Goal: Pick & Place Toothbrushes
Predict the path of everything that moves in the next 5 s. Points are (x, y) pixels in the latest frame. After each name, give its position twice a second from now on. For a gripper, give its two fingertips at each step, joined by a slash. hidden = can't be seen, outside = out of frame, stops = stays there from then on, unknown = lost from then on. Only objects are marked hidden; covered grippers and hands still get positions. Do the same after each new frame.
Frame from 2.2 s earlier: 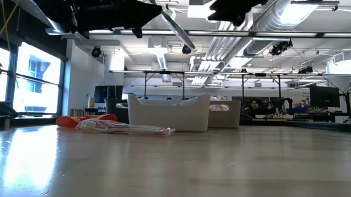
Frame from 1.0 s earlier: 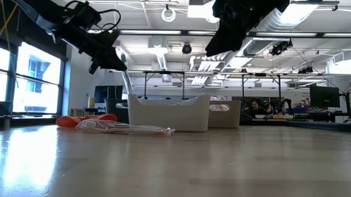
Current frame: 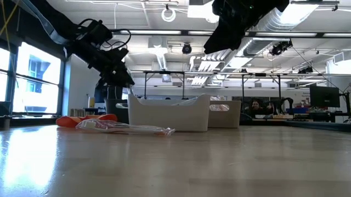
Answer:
plastic-wrapped pale toothbrush: (131, 92) (134, 92) (137, 97) (140, 105) stops
robot's left gripper: (131, 87)/(134, 85) (133, 84)/(138, 79) (139, 71)/(143, 67) (140, 65)/(144, 62) (143, 64)/(146, 59) (144, 57)/(145, 50) (124, 58)/(123, 51) (115, 56)/(110, 50) (115, 63)/(109, 57) (111, 92)/(104, 87) (111, 95)/(105, 91)
robot's right gripper: (205, 48)/(206, 53) (204, 47)/(205, 51) (204, 47)/(205, 51) (202, 45)/(203, 49) stops

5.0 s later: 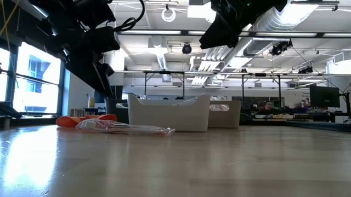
plastic-wrapped orange toothbrush: (124, 127) (124, 127) (124, 127) (124, 127) (124, 127) (121, 128) (122, 128) (117, 127) (121, 105) (133, 70) (168, 32)
robot's left gripper: (111, 95)/(105, 91) (110, 95)/(104, 91) (110, 95)/(104, 91) (107, 97)/(101, 93) (105, 115)/(98, 111) (98, 133)/(90, 131) (97, 133)/(89, 130) (90, 131)/(89, 131) (89, 123)/(89, 123) (107, 73)/(107, 72) (145, 40)/(145, 40)
robot's right gripper: (201, 42)/(202, 47) (201, 42)/(202, 47) (201, 42)/(202, 47) (201, 42)/(202, 47) (201, 42)/(202, 47) (201, 42)/(202, 47) (201, 42)/(202, 47) (201, 42)/(202, 47) (201, 41)/(202, 46) (208, 27)/(207, 35) (223, 23)/(221, 31)

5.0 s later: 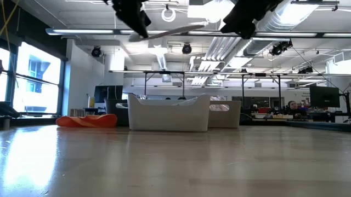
plastic-wrapped orange toothbrush: (168, 32) (186, 9) (195, 11) (196, 9) (192, 8) (192, 12) (192, 14) (192, 15) (192, 17) (192, 19) (193, 20)
robot's left gripper: (145, 40)/(145, 40) (171, 20)/(171, 20) (184, 26)/(184, 26) (183, 23)/(183, 23) (182, 18)/(182, 18) (181, 22)/(181, 22) (181, 26)/(181, 26) (180, 29)/(180, 29) (179, 31)/(179, 31) (180, 35)/(180, 34) (183, 38)/(182, 33)
robot's right gripper: (223, 23)/(221, 31) (227, 24)/(225, 33) (209, 25)/(210, 30) (193, 33)/(196, 38) (189, 23)/(191, 29) (188, 19)/(191, 25) (187, 11)/(189, 17) (188, 11)/(188, 12) (188, 14)/(188, 16) (188, 15)/(188, 17) (188, 18)/(189, 19)

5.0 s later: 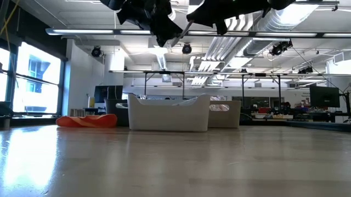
plastic-wrapped orange toothbrush: (193, 20) (199, 37) (208, 62) (216, 91) (216, 105) stops
robot's left gripper: (183, 38)/(182, 33) (176, 38)/(175, 34) (165, 46)/(162, 41) (150, 43)/(148, 38) (145, 33)/(143, 27) (146, 33)/(143, 28) (145, 34)/(143, 29) (145, 35)/(143, 29) (146, 26)/(146, 25) (146, 28)/(145, 26) (142, 8)/(140, 7)
robot's right gripper: (188, 18)/(189, 19) (193, 26)/(194, 27) (209, 55)/(210, 56) (215, 81)/(216, 82) (216, 101)/(220, 103) (215, 71)/(221, 77) (209, 59)/(210, 60) (197, 40)/(197, 40) (193, 32)/(193, 32) (191, 27)/(191, 27) (194, 14)/(194, 15)

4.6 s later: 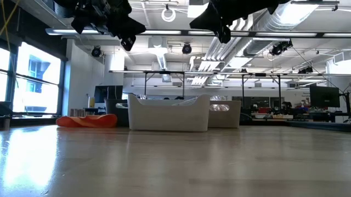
robot's left gripper: (146, 29)/(145, 28) (137, 4)/(135, 2) outside outside (77, 5)/(75, 3) (76, 5)/(75, 3) (76, 6)/(74, 4) (75, 8)/(74, 6) (85, 32)/(84, 30) (89, 51)/(88, 50) (91, 63)/(90, 62)
robot's right gripper: (191, 26)/(191, 26) (196, 9)/(196, 9) outside outside outside outside outside (284, 0)/(284, 0) (279, 21)/(279, 21) (278, 41)/(278, 41) (275, 48)/(275, 48)

